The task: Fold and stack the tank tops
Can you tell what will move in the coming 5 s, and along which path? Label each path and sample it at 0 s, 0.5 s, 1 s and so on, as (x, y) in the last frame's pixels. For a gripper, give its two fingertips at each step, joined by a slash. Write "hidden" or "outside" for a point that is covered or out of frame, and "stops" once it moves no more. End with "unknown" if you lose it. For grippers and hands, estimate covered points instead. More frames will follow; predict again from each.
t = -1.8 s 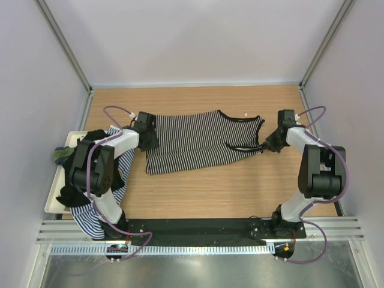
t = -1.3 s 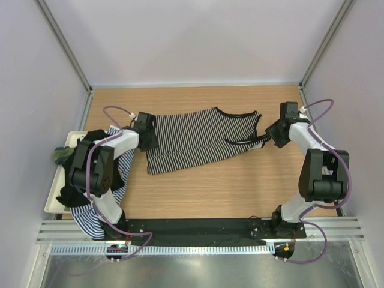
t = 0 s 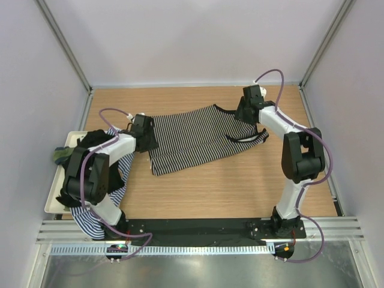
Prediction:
black and white striped tank top: (203, 139) (203, 139) (216, 143) (217, 143) (217, 143) (217, 143) (217, 143) (216, 143) (216, 146) (217, 149) (217, 151)
robot's left gripper: (149, 149)/(156, 146) (151, 146)/(158, 144) (151, 151)/(158, 149) (158, 122)/(165, 120) (158, 110)/(166, 107) (162, 115)/(170, 112) (167, 113)/(168, 112) (165, 115)/(165, 115) (163, 118)/(164, 118) (162, 129)/(163, 129) (162, 139)/(162, 139)
robot's right gripper: (238, 119)/(247, 122) (239, 133)/(248, 136) (254, 148)/(264, 151) (249, 113)/(258, 116) (235, 112)/(243, 115) (235, 113)/(237, 114) (234, 113)/(234, 113) (234, 114)/(234, 114) (237, 117)/(237, 117) (239, 126)/(240, 126) (241, 132)/(241, 132)

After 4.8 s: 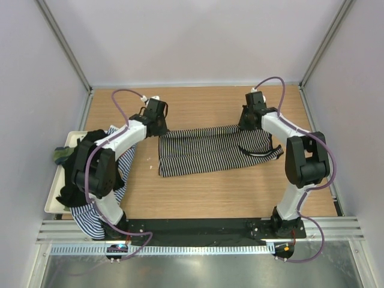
robot's left gripper: (163, 132)/(163, 132) (162, 144)/(163, 144) (158, 147)/(166, 145) (169, 143)/(173, 142) (169, 153)/(170, 152) (167, 155)/(167, 155) (162, 147)/(163, 147) (162, 142)/(163, 142) (167, 146)/(167, 145) stops
robot's right gripper: (241, 127)/(241, 127) (242, 140)/(242, 140) (244, 135)/(252, 138) (237, 135)/(240, 136) (239, 146)/(240, 146) (245, 147)/(248, 148) (271, 121)/(282, 130) (269, 123)/(280, 132) (276, 132)/(276, 132) (278, 133)/(279, 135) (284, 133)/(284, 133)

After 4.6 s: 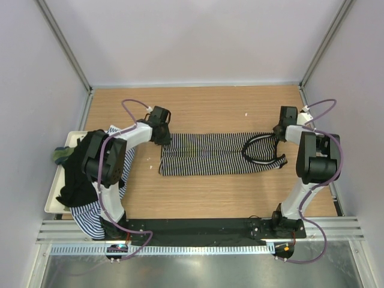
robot's left gripper: (168, 143)/(168, 143) (168, 143)/(168, 143) (168, 143)/(168, 143) (157, 146)/(165, 144) (150, 142)/(160, 138) (153, 140)/(161, 137) (158, 139)/(158, 139) (178, 168)/(179, 168) (177, 184)/(188, 180) (182, 162)/(193, 159) (188, 168)/(194, 167)
robot's right gripper: (279, 132)/(282, 135) (284, 133)/(284, 133) (291, 136)/(294, 142) (290, 125)/(297, 137) (257, 141)/(268, 152) (252, 159)/(262, 170) (261, 154)/(264, 157) (246, 115)/(251, 119) (241, 106)/(251, 112) (250, 115)/(261, 120) (246, 125)/(252, 128)

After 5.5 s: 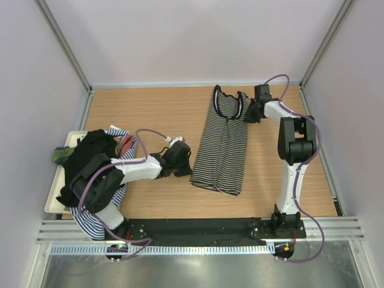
black and white striped tank top: (223, 143) (220, 141) (220, 141) (220, 141) (219, 141) (217, 139) stops
robot's left gripper: (191, 172)/(192, 172) (187, 177)/(190, 176) (187, 166)/(191, 166) (185, 166)/(189, 166) (185, 168)/(189, 167) (187, 172)/(191, 171) (188, 173)/(191, 173) (188, 172)/(192, 172) (186, 171)/(193, 170) (189, 175)/(197, 174) (189, 181)/(196, 180)
robot's right gripper: (244, 121)/(245, 121) (233, 116)/(241, 119) (229, 123)/(236, 124) (224, 133)/(228, 133) (224, 133)/(224, 133) (221, 130)/(221, 130) (217, 131)/(220, 132) (214, 129)/(220, 130) (224, 144)/(232, 144) (235, 179)/(244, 180) (236, 185)/(237, 185)

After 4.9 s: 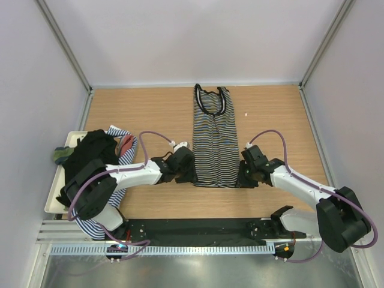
black and white striped tank top: (215, 138) (215, 138) (213, 137) (212, 124) (212, 120) stops
robot's left gripper: (190, 179)/(197, 178) (197, 182)/(197, 182) (197, 178)/(197, 178) (193, 147)/(193, 147) (192, 130)/(192, 130) (192, 123)/(192, 123) (194, 117)/(194, 117) (184, 119)/(198, 115) (182, 128)/(196, 123) (190, 140)/(201, 137) (193, 144)/(197, 143)
robot's right gripper: (236, 185)/(239, 186) (236, 185)/(236, 185) (235, 174)/(235, 174) (231, 148)/(231, 148) (229, 124)/(229, 124) (230, 121)/(230, 121) (230, 117)/(231, 117) (227, 113)/(238, 116) (230, 120)/(242, 123) (228, 137)/(236, 140) (232, 142)/(233, 142)

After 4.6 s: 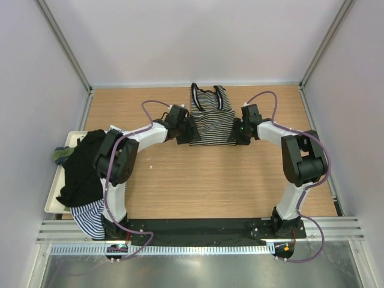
black and white striped tank top: (212, 117) (212, 117) (212, 117) (212, 117) (211, 120) (211, 136) (210, 150) (210, 155) (209, 156) (210, 160) (210, 157)
robot's left gripper: (191, 142)/(200, 138) (192, 144)/(199, 142) (189, 145)/(195, 143) (188, 146)/(194, 143) (193, 146)/(194, 146) (189, 156)/(189, 156) (190, 177)/(190, 177) (190, 185)/(190, 185) (190, 179)/(190, 179) (193, 188)/(193, 188) (199, 180)/(200, 180)
robot's right gripper: (229, 141)/(236, 143) (233, 142)/(233, 142) (233, 142)/(233, 142) (233, 142)/(233, 142) (233, 142)/(233, 143) (234, 160)/(234, 160) (237, 170)/(238, 170) (238, 179)/(238, 179) (240, 167)/(240, 167) (242, 170)/(243, 170) (240, 156)/(241, 157)

